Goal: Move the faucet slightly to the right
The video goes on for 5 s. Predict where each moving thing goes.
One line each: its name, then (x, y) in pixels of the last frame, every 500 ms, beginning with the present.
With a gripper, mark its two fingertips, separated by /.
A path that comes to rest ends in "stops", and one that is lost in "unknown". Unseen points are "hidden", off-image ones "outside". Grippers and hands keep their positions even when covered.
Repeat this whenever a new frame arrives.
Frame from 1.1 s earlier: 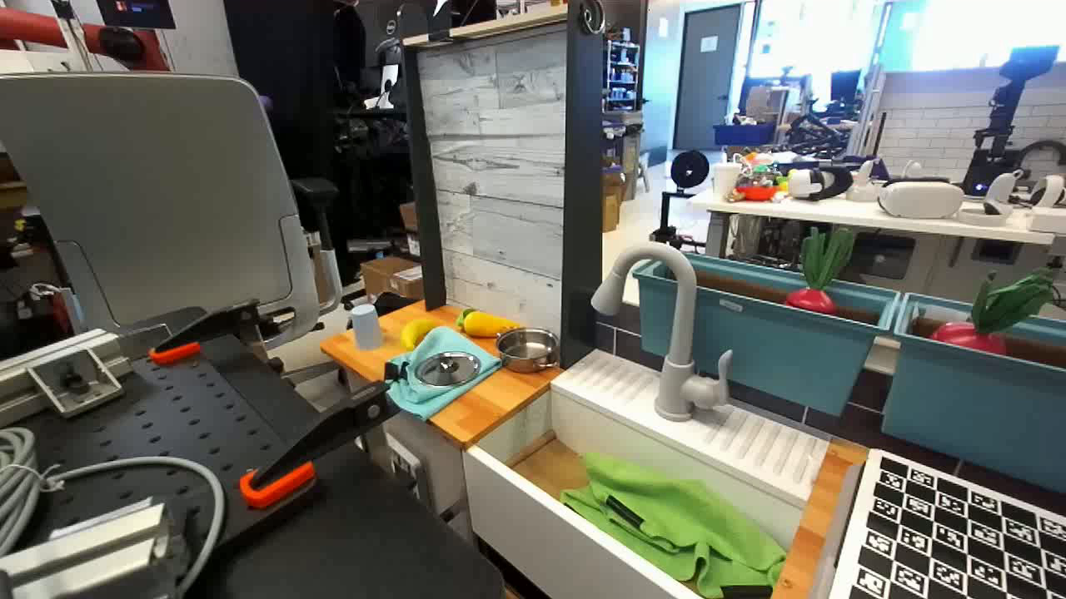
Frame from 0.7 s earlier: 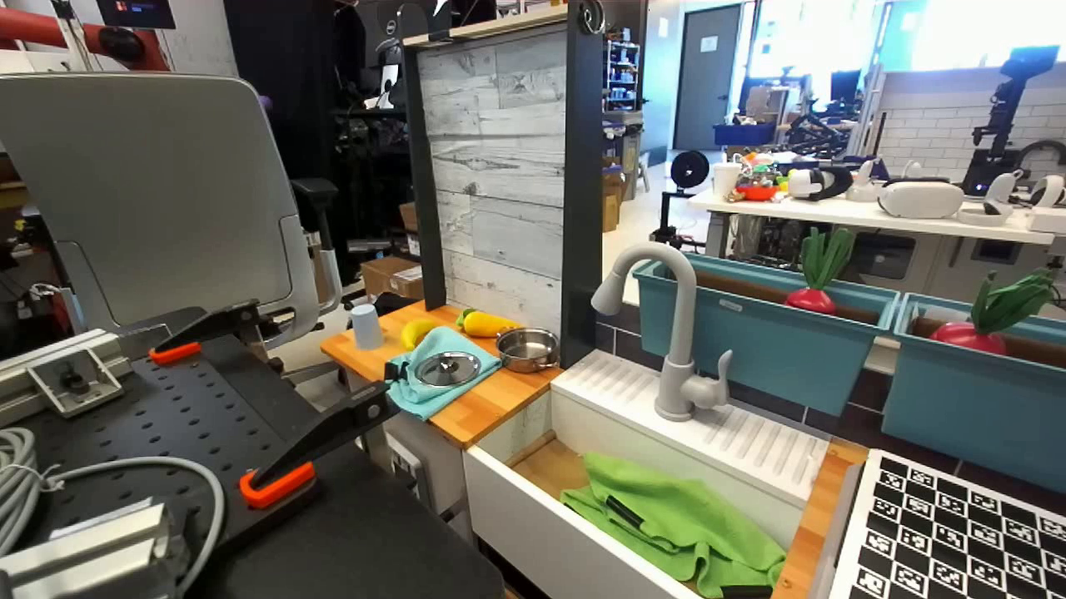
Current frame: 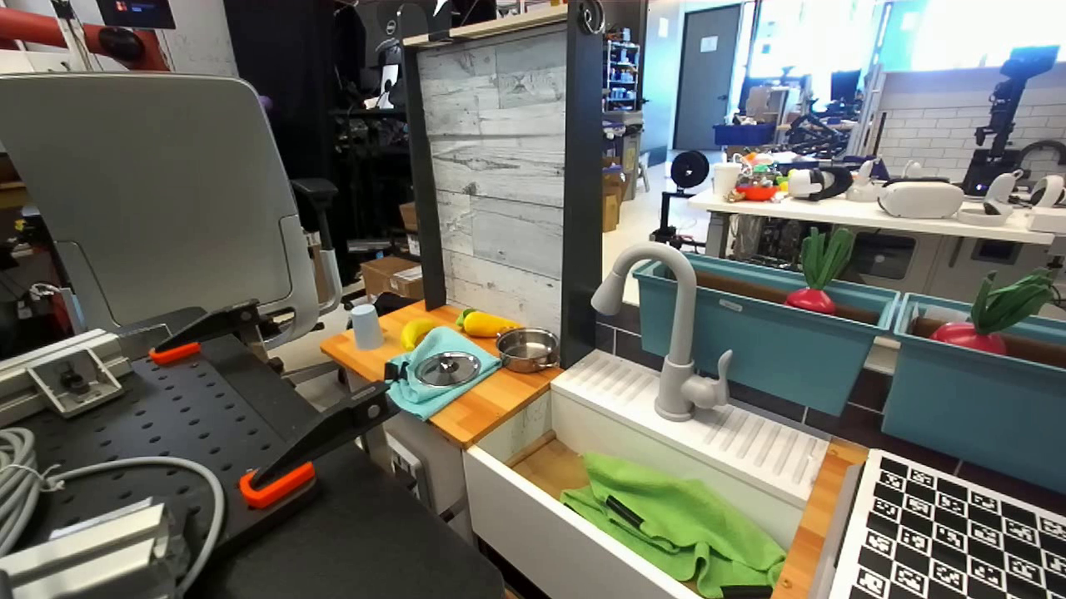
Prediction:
gripper: outside outside outside (394, 31)/(351, 58) (490, 150)/(458, 137) (582, 198)/(563, 172) (614, 231)/(608, 202) (611, 257)/(609, 229) (625, 277)/(623, 252) (630, 280)/(629, 271) (628, 282)/(627, 274)

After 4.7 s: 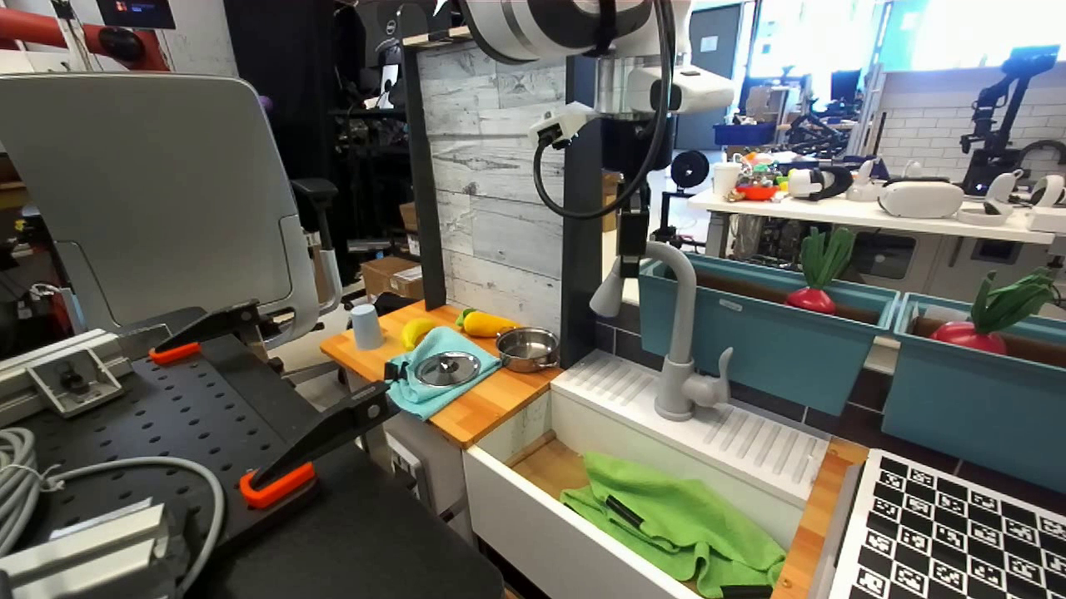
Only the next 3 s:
gripper: (629, 280)/(628, 272) (630, 289)/(628, 281) (644, 300)/(637, 293) (665, 315)/(637, 294) (678, 319)/(637, 294) (687, 317)/(635, 294) (663, 291)/(605, 273)

